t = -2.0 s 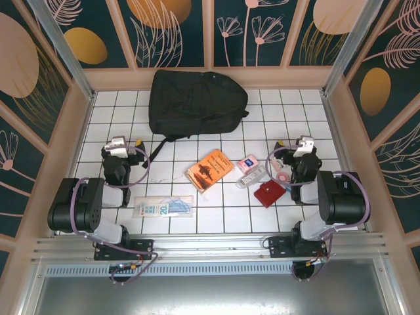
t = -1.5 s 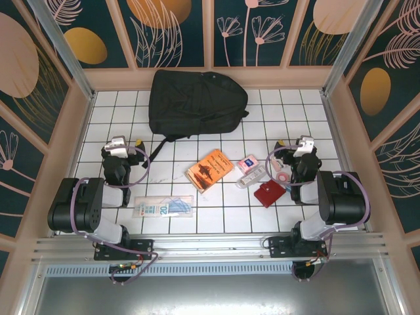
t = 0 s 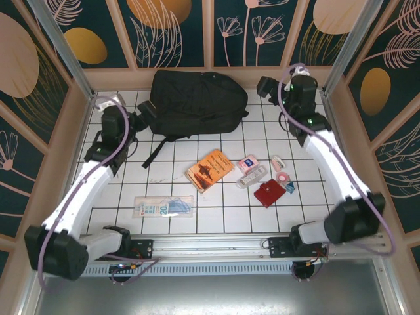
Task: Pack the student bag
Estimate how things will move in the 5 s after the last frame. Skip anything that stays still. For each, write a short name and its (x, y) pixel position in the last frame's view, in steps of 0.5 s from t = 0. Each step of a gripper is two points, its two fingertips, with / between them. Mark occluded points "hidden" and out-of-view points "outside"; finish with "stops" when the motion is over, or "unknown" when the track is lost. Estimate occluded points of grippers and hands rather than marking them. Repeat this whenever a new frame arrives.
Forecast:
black backpack: (195, 104) (195, 104) (184, 107) (174, 110) (171, 111) (172, 110) (171, 115) (169, 118) (169, 118) (167, 118) (164, 120)
robot's left gripper: (127, 118)/(147, 106) (147, 132)/(163, 118) (153, 131)/(168, 118) (139, 135)/(154, 120) (132, 139)/(147, 125) (135, 138)/(150, 126) (131, 122)/(147, 111) (150, 98)/(168, 97) (177, 132)/(190, 131) (204, 141)/(213, 137) (197, 113)/(207, 115)
robot's right gripper: (263, 81)/(285, 89) (241, 99)/(254, 107) (242, 108)/(244, 109) (218, 129)/(220, 130) (202, 124)/(216, 128) (212, 99)/(224, 103) (197, 134)/(207, 136) (212, 118)/(225, 121) (210, 118)/(222, 126) (188, 109)/(199, 117) (202, 108)/(212, 116)

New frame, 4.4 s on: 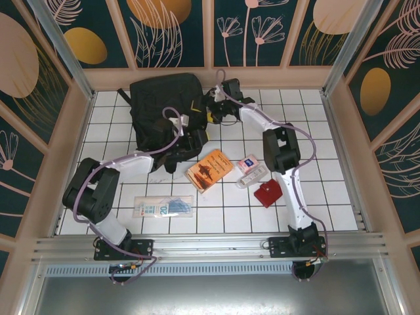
black backpack: (168, 118) (165, 120) (162, 122) (160, 123) (160, 122) (160, 123) (161, 123) (161, 123) (162, 125) stops
robot's left gripper: (199, 141)/(209, 137) (202, 120)/(214, 120) (191, 131)/(196, 132) (188, 135)/(192, 135) (188, 136)/(193, 137) (193, 139)/(193, 139) (186, 129)/(186, 129) (185, 140)/(190, 140) (196, 147)/(200, 145) (185, 133)/(190, 132) (186, 125)/(191, 125)
robot's right gripper: (192, 108)/(202, 117) (194, 110)/(205, 119) (209, 118)/(219, 125) (210, 129)/(220, 136) (206, 131)/(217, 137) (200, 128)/(211, 134) (196, 119)/(207, 124) (194, 130)/(205, 136) (196, 135)/(205, 144) (203, 135)/(210, 141) (199, 144)/(203, 147)

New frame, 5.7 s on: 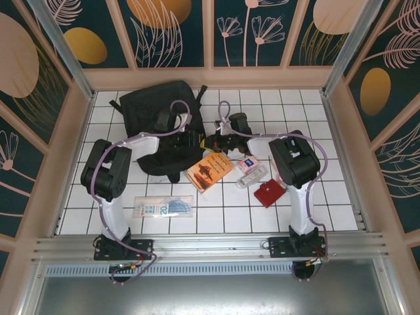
black backpack: (165, 127) (165, 127) (165, 127) (166, 128) (166, 129) (165, 129) (166, 128) (171, 124) (175, 122) (178, 122) (181, 121)
robot's left gripper: (193, 139)/(198, 139) (196, 139)/(201, 139) (201, 140)/(201, 140) (197, 135)/(198, 135) (197, 139)/(197, 139) (198, 138)/(198, 138) (196, 141)/(196, 141) (195, 147)/(195, 147) (192, 151)/(192, 151) (185, 151)/(185, 151) (187, 152)/(187, 152)
robot's right gripper: (201, 146)/(202, 146) (201, 145)/(202, 145) (202, 146)/(202, 146) (204, 145)/(204, 145) (203, 121)/(209, 127) (197, 124)/(204, 128) (198, 125)/(199, 125) (204, 121)/(205, 122) (211, 119)/(212, 119) (215, 117)/(216, 117) (219, 110)/(228, 115)

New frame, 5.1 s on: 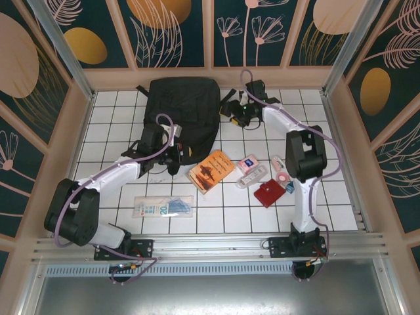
orange paperback book: (211, 172) (214, 172) (218, 173) (222, 175) stops
robot's left gripper: (190, 151)/(190, 151) (202, 149)/(203, 149) (218, 138)/(219, 138) (215, 141)/(215, 141) (214, 144)/(214, 144) (208, 147)/(209, 147) (193, 153)/(194, 153) stops
robot's right gripper: (221, 114)/(230, 120) (208, 111)/(216, 117) (208, 110)/(217, 115) (215, 120)/(224, 124) (218, 129)/(219, 129) (221, 124)/(221, 124) (225, 119)/(225, 119) (222, 116)/(231, 120) (211, 133)/(220, 140) (211, 139)/(221, 146) (208, 141)/(220, 150)

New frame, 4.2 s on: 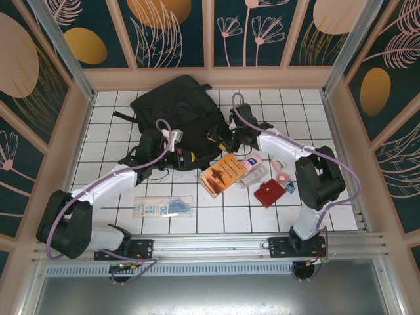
robot's left gripper: (193, 157)/(193, 157) (193, 155)/(194, 155) (194, 154)/(194, 154) (194, 153)/(194, 153) (193, 148)/(193, 148) (191, 144)/(192, 144) (187, 138)/(193, 134) (190, 142)/(200, 134) (202, 150)/(210, 144) (191, 134)/(201, 139) (193, 135)/(197, 145)
robot's right gripper: (209, 138)/(218, 145) (212, 134)/(225, 142) (212, 146)/(217, 150) (218, 141)/(219, 141) (220, 139)/(221, 139) (231, 133)/(231, 133) (227, 134)/(227, 134) (224, 137)/(225, 137) (223, 139)/(223, 139) (218, 138)/(218, 138) (217, 135)/(217, 135)

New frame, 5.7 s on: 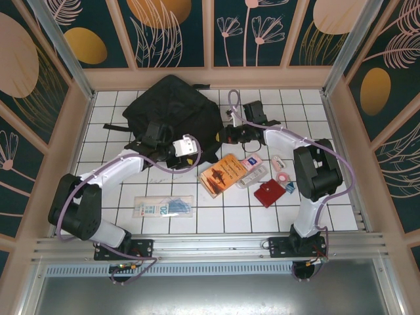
black backpack: (175, 120) (174, 120) (173, 120) (174, 119) (174, 120) (173, 121) (171, 122) (172, 123) (178, 126) (186, 128) (187, 128)
robot's left gripper: (187, 145)/(191, 161) (188, 139)/(192, 155) (188, 137)/(190, 152) (191, 143)/(192, 158) (196, 156)/(196, 156) (191, 149)/(191, 150) (185, 150)/(186, 150) (189, 149)/(190, 149) (204, 143)/(204, 143) (220, 149)/(220, 150) (221, 146)/(222, 148)
robot's right gripper: (217, 138)/(217, 138) (215, 138)/(216, 138) (214, 139)/(214, 139) (214, 139)/(214, 139) (214, 139)/(214, 139) (218, 137)/(218, 137) (226, 128)/(226, 128) (217, 129)/(224, 131) (221, 130)/(234, 140) (232, 123)/(244, 133) (227, 138)/(233, 143)

